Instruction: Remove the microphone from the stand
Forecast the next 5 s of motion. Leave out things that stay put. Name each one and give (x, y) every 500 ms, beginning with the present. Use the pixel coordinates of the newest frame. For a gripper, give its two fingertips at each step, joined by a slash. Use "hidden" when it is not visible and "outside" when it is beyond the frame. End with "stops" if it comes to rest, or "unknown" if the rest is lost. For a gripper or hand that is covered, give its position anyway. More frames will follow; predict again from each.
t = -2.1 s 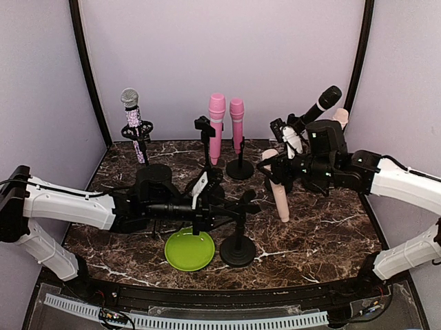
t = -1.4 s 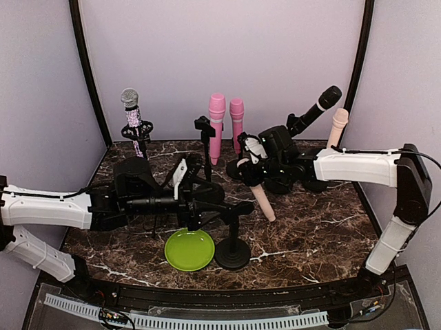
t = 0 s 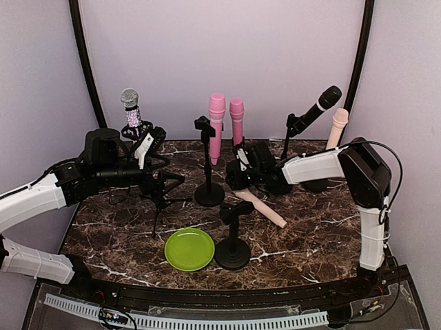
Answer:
beige microphone: (258, 204) (258, 204) (258, 204) (258, 204) (258, 204) (258, 204) (258, 204) (255, 207) (244, 214) stops
black microphone with white ring: (317, 110) (317, 110) (317, 110) (317, 110) (316, 110) (315, 109) (315, 110) (323, 115) (326, 115) (324, 96) (320, 92)
black telescopic stand with round base: (283, 162) (283, 162) (283, 162) (283, 162) (283, 162) (283, 162) (283, 164) (285, 178) (291, 191) (279, 177) (277, 179)
left gripper: (185, 179)/(170, 162) (188, 174)/(173, 157) (190, 169)/(176, 153) (192, 166)/(177, 151) (190, 166)/(175, 151) (189, 166)/(174, 151) (189, 168)/(175, 152) (194, 172)/(184, 154) (215, 178)/(206, 160) (255, 171)/(237, 154) (272, 179)/(259, 165)
right gripper: (227, 181)/(233, 173) (246, 161)/(254, 153) (266, 140)/(276, 133) (284, 123)/(293, 116) (298, 111)/(301, 103) (309, 102)/(308, 93) (313, 99)/(313, 92) (319, 93)/(327, 90) (322, 85)/(332, 84) (321, 62)/(332, 63) (316, 54)/(328, 56)

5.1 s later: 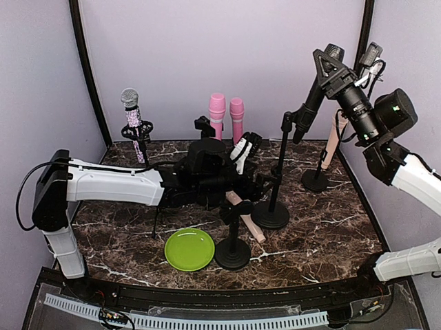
black microphone with white ring: (318, 92) (315, 90) (311, 89) (317, 92) (323, 96) (311, 75) (294, 46) (292, 35) (296, 38) (287, 38) (278, 36)
black telescopic stand with round base: (276, 180) (272, 176) (267, 172) (266, 172) (265, 173) (259, 162) (253, 148) (250, 147) (252, 154) (252, 152) (253, 147)
left gripper: (276, 181)/(265, 169) (275, 181)/(266, 172) (274, 181)/(267, 175) (273, 181)/(267, 175) (272, 181)/(266, 175) (268, 171)/(262, 165) (263, 158)/(258, 152) (261, 159)/(256, 153) (261, 168)/(256, 158) (262, 166)/(254, 149) (262, 163)/(253, 142)
right gripper: (314, 52)/(327, 55) (311, 51)/(324, 54) (309, 50)/(322, 54) (316, 57)/(329, 61) (323, 64)/(337, 68) (308, 88)/(318, 85) (286, 116)/(292, 105) (268, 130)/(271, 115) (256, 129)/(259, 116) (252, 125)/(256, 117) (250, 120)/(253, 115)

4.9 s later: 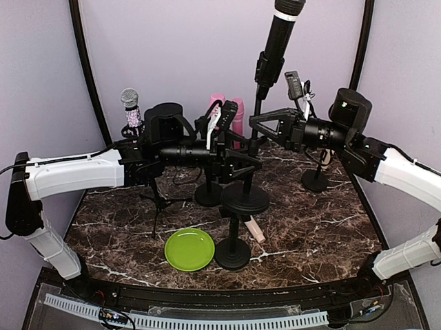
black microphone with white ring: (279, 38) (278, 34) (280, 34) (263, 33) (227, 28) (194, 42) (182, 45) (175, 43) (173, 44) (183, 47) (173, 48)
black telescopic stand with round base: (252, 150) (255, 142) (256, 136) (242, 134) (220, 133) (199, 151) (193, 155) (190, 154) (190, 155) (192, 158) (185, 154)
left gripper: (262, 164)/(252, 142) (265, 159)/(255, 141) (266, 153)/(258, 143) (252, 152)/(247, 146) (231, 152)/(227, 146) (209, 173)/(206, 166) (204, 175)/(200, 169) (203, 174)/(199, 168) (202, 176)/(198, 170) (203, 179)/(198, 173) (197, 174)/(192, 168)
right gripper: (249, 122)/(253, 118) (253, 115)/(256, 111) (255, 111)/(258, 107) (255, 118)/(260, 110) (247, 134)/(253, 122) (220, 154)/(223, 142) (200, 157)/(204, 147) (198, 154)/(201, 147) (197, 153)/(201, 148) (207, 166)/(209, 155) (225, 138)/(241, 122)

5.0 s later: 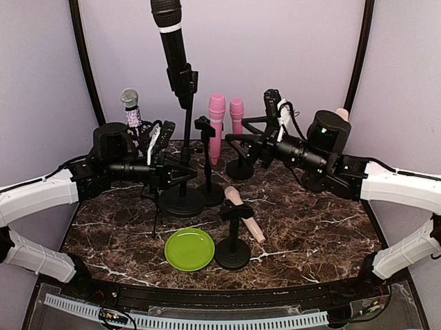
black microphone with white ring: (173, 48) (169, 48) (168, 49) (166, 49) (161, 50) (164, 50) (167, 51) stops
right gripper: (225, 138)/(242, 122) (208, 134)/(212, 131) (193, 142)/(197, 138) (187, 142)/(190, 138) (186, 149)/(190, 144) (194, 155)/(197, 149) (201, 151)/(205, 146) (199, 149)/(201, 145) (191, 153)/(194, 149) (192, 155)/(194, 152) (195, 161)/(197, 155)

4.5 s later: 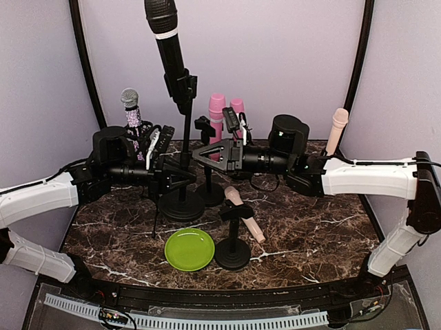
black microphone with white ring: (170, 52) (170, 51) (169, 50) (171, 51) (176, 54) (181, 56) (181, 56) (181, 60) (181, 97) (216, 111) (221, 110)
black telescopic stand with round base: (185, 159) (187, 161) (187, 160) (188, 161) (189, 163) (191, 165) (191, 167) (191, 169) (187, 185) (188, 184) (188, 181)
left gripper: (196, 179)/(192, 173) (199, 181)/(195, 175) (199, 181)/(195, 175) (199, 181)/(195, 175) (200, 183)/(196, 177) (201, 185)/(197, 179) (202, 187)/(198, 181) (201, 185)/(197, 179) (201, 184)/(197, 178) (202, 180)/(197, 175) (201, 177)/(196, 171)
right gripper: (192, 155)/(194, 152) (195, 161)/(197, 155) (202, 157)/(204, 152) (201, 155)/(203, 152) (199, 158)/(201, 155) (200, 160)/(202, 156) (198, 163)/(202, 158) (210, 158)/(218, 149) (205, 160)/(210, 152) (217, 145)/(225, 134) (225, 126)/(239, 113)

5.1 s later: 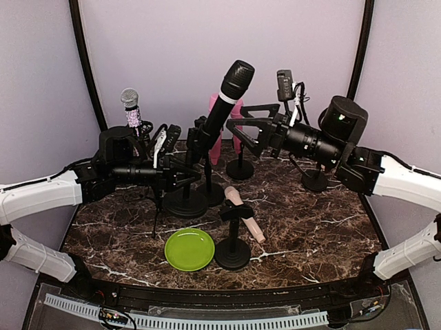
black microphone with white ring: (221, 110) (223, 113) (258, 115) (303, 116) (320, 138) (309, 151) (298, 165) (291, 172) (286, 176) (286, 178) (295, 181)
black telescopic stand with round base: (188, 180) (188, 180) (220, 176) (260, 171) (283, 187) (279, 197) (276, 206) (273, 211) (269, 213) (268, 215) (270, 218)
left gripper: (201, 176)/(196, 171) (200, 177)/(196, 171) (233, 172)/(229, 167) (276, 167)/(271, 161) (299, 184)/(294, 178) (293, 194)/(288, 188) (286, 205)/(282, 198) (283, 210)/(279, 203) (275, 216)/(272, 198) (270, 219)/(265, 192) (272, 211)/(265, 186)
right gripper: (226, 123)/(241, 109) (223, 92)/(235, 85) (257, 85)/(270, 80) (301, 86)/(314, 80) (312, 110)/(326, 104) (299, 125)/(312, 119) (286, 140)/(299, 134) (279, 150)/(292, 143) (274, 156)/(287, 148) (275, 159)/(289, 152) (285, 159)/(300, 153)

